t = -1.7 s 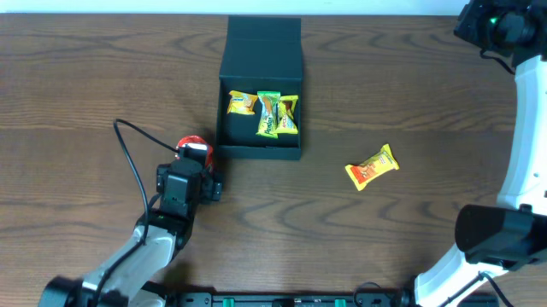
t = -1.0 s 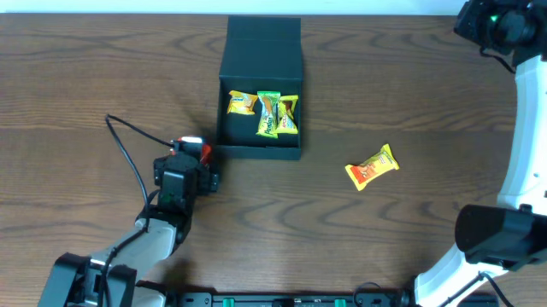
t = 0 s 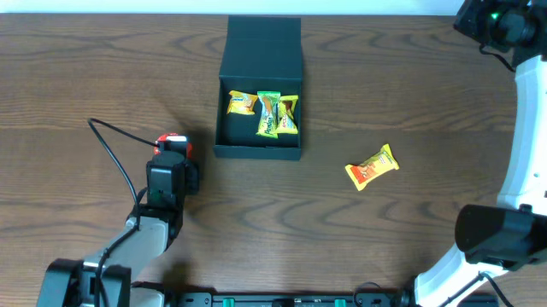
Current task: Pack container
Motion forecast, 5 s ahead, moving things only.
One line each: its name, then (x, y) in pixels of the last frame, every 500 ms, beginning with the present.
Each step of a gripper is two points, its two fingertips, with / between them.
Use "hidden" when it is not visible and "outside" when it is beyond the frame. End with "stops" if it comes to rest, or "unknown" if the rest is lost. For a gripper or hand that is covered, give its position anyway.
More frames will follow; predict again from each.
red can: (174, 150) (183, 135) (192, 119) (228, 109) (237, 124) (229, 127) (227, 128) (231, 136) (228, 140) stops
dark box with hinged lid: (260, 89) (260, 89) (260, 89) (260, 89) (259, 91) (258, 93) (257, 95) (254, 97) (253, 99) stops
green snack packet: (268, 114) (268, 114) (268, 114) (268, 114) (267, 117) (266, 119) (265, 120) (263, 123) (261, 125) stops
yellow and brown snack packet: (287, 114) (287, 114) (287, 114) (287, 114) (286, 117) (285, 119) (284, 120) (282, 123) (281, 126) stops
left gripper: (158, 153)/(191, 156) (171, 130)/(197, 145) (184, 107)/(203, 133) (216, 105)/(241, 116) (222, 124)/(252, 124) (215, 125)/(245, 124) (213, 125)/(242, 125) (217, 131)/(246, 132) (215, 135)/(243, 135) (212, 136)/(241, 136) (212, 121)/(246, 120)
right gripper: (455, 26)/(479, 43) (457, 25)/(481, 42) (459, 24)/(483, 41) (470, 25)/(494, 43) (487, 29)/(510, 47) (492, 31)/(516, 50) (491, 31)/(514, 50) (490, 31)/(513, 50) (490, 31)/(513, 50) (490, 31)/(513, 50) (489, 35)/(514, 56)

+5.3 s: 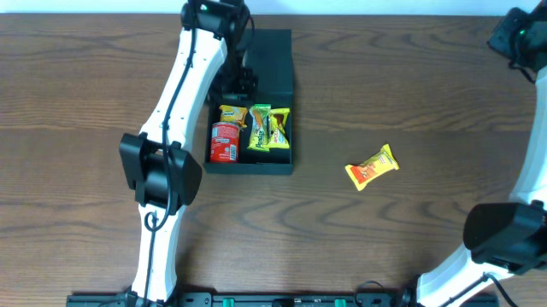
yellow-orange snack bar: (373, 167) (373, 167) (373, 167) (373, 167) (373, 167) (373, 167) (373, 167) (373, 167) (362, 142) (356, 139) (366, 137)
left gripper: (214, 97)/(252, 96) (194, 65)/(226, 71) (89, 76)/(125, 75) (9, 203)/(91, 199) (75, 183)/(153, 182) (99, 181)/(169, 180) stops
right gripper: (489, 43)/(515, 64) (413, 56)/(446, 82) (382, 75)/(417, 104) (369, 91)/(400, 122) (365, 132)/(389, 160) (359, 151)/(380, 176) (360, 155)/(379, 178) (368, 159)/(379, 174) (356, 137)/(371, 147) (350, 135)/(365, 142) (359, 133)/(374, 141)

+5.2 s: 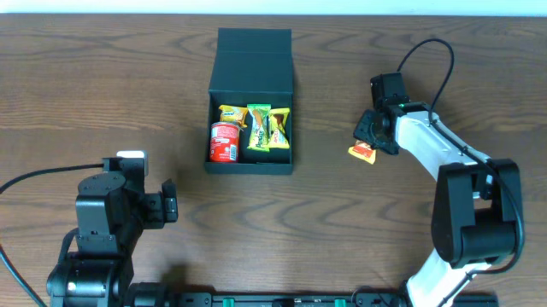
yellow-orange snack bar: (369, 136) (369, 135) (364, 122) (356, 103) (328, 95) (327, 90) stops
left gripper: (101, 181)/(170, 179) (99, 179)/(168, 177) (98, 178)/(167, 176) (96, 177)/(165, 175) (95, 177)/(164, 174) (93, 177)/(161, 174) (91, 177)/(159, 174) (91, 177)/(159, 174) (89, 177)/(158, 171) stops
right gripper: (362, 132)/(378, 140) (362, 130)/(378, 139) (356, 119)/(373, 124) (347, 101)/(366, 102) (317, 102)/(326, 85) (315, 90)/(328, 69) (346, 86)/(352, 61) (385, 96)/(379, 70) (405, 101)/(393, 79) (394, 98)/(377, 82) (365, 99)/(356, 81)

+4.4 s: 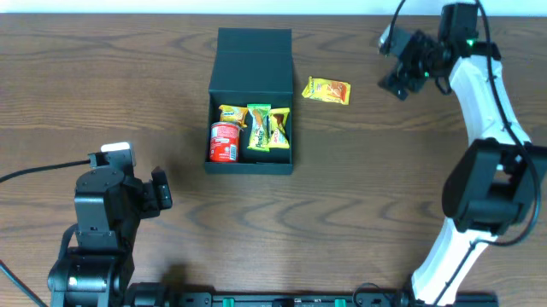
yellow-orange snack bar: (327, 90) (327, 90) (327, 90) (327, 90) (327, 90) (328, 92) (330, 95) (333, 98) (319, 105) (294, 115) (272, 128)
left gripper: (87, 175)/(157, 167) (88, 175)/(159, 167) (89, 175)/(160, 167) (90, 175)/(161, 167) (90, 175)/(161, 167) (89, 175)/(160, 167) (87, 174)/(157, 165) (84, 174)/(155, 164) (79, 174)/(150, 164) (71, 175)/(144, 164) (64, 171)/(139, 159)
right gripper: (400, 97)/(381, 83) (371, 99)/(360, 81) (342, 101)/(338, 80) (327, 103)/(331, 81) (326, 101)/(330, 82) (327, 100)/(331, 84) (330, 102)/(333, 87) (332, 105)/(336, 90) (318, 112)/(322, 97) (293, 123)/(296, 108) (270, 136)/(273, 120)

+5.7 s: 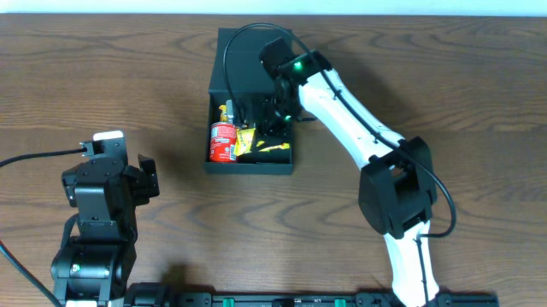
yellow-orange snack bar: (262, 142) (258, 148) (260, 151) (263, 152) (263, 158) (262, 163) stops
left gripper: (74, 166)/(142, 155) (76, 166)/(143, 157) (76, 166)/(143, 158) (77, 168)/(143, 160) (93, 170)/(160, 167) (113, 167)/(178, 168) (118, 141)/(170, 142) (139, 109)/(169, 109) (179, 74)/(183, 80) (198, 61)/(199, 65) (210, 69)/(210, 73)
right gripper: (260, 148)/(262, 134) (258, 154)/(260, 140) (260, 157)/(262, 143) (259, 160)/(264, 142) (253, 153)/(263, 135) (255, 133)/(263, 116) (295, 98)/(287, 76) (316, 91)/(316, 74) (310, 91)/(311, 83) (314, 77)/(314, 72) (302, 78)/(303, 74)

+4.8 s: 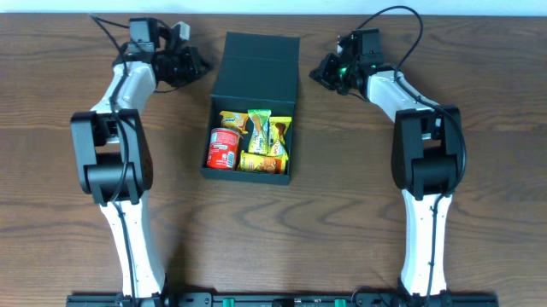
dark box with hinged lid: (252, 109) (252, 109) (252, 108) (254, 103) (258, 95) (261, 88) (262, 86) (261, 84) (261, 84) (262, 85) (260, 89)
left gripper: (210, 65)/(211, 68) (211, 75)/(211, 79) (215, 76)/(215, 80) (219, 63)/(219, 67) (224, 50)/(223, 54) (227, 39)/(226, 43) (225, 38)/(224, 41) (219, 36)/(218, 40) (198, 31)/(198, 35) (211, 34)/(211, 38) (222, 36)/(222, 41)
right gripper: (310, 77)/(310, 72) (299, 79)/(300, 75) (297, 79)/(298, 75) (299, 74)/(300, 69) (303, 66)/(303, 61) (306, 60)/(306, 55) (304, 62)/(304, 57) (302, 62)/(302, 57) (301, 64)/(301, 59) (298, 66)/(298, 61) (291, 68)/(290, 62)

